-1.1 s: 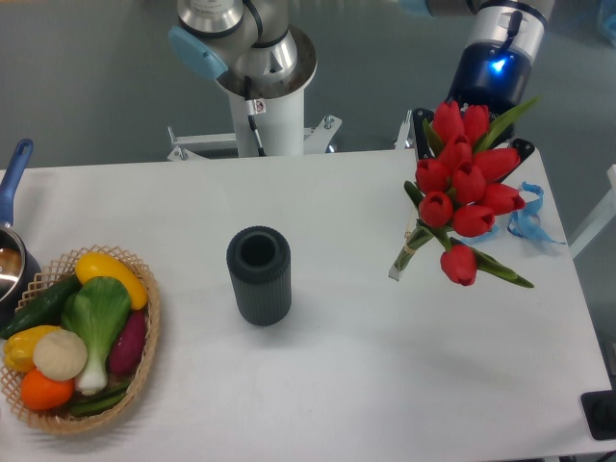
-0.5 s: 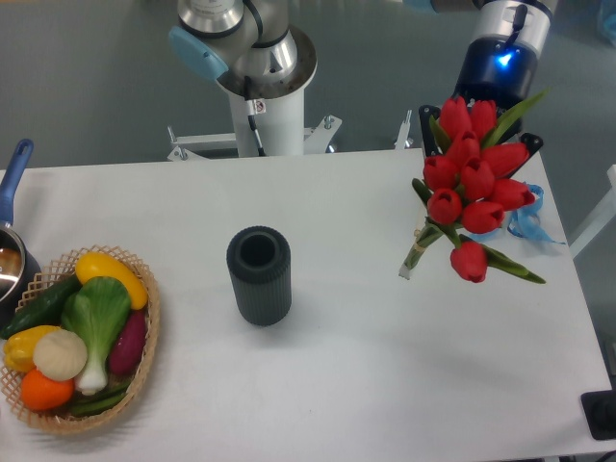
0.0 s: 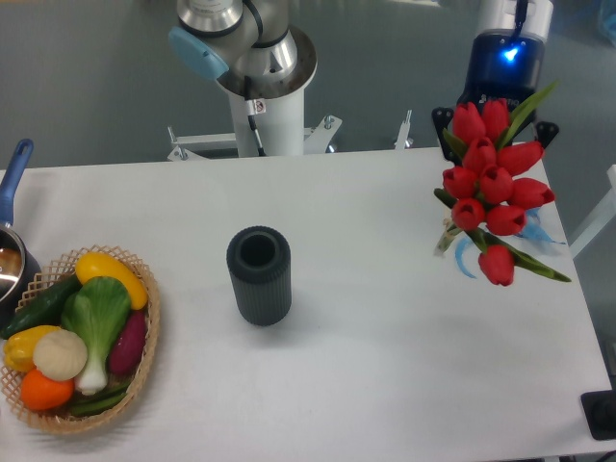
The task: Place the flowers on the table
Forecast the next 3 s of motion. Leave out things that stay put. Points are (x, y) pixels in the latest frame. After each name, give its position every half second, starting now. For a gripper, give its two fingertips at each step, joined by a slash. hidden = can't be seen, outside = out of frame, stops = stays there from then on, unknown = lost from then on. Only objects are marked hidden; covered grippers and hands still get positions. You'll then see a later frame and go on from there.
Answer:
red tulip bouquet: (493, 194) (475, 229) (435, 294) (415, 331) (395, 341) (378, 334) (378, 334)
gripper: (488, 209)/(458, 204) (490, 224)/(462, 221) (454, 291)/(431, 284) (435, 324)/(416, 315) (418, 343)/(399, 332) (435, 329)/(386, 303) (457, 249)/(410, 211)

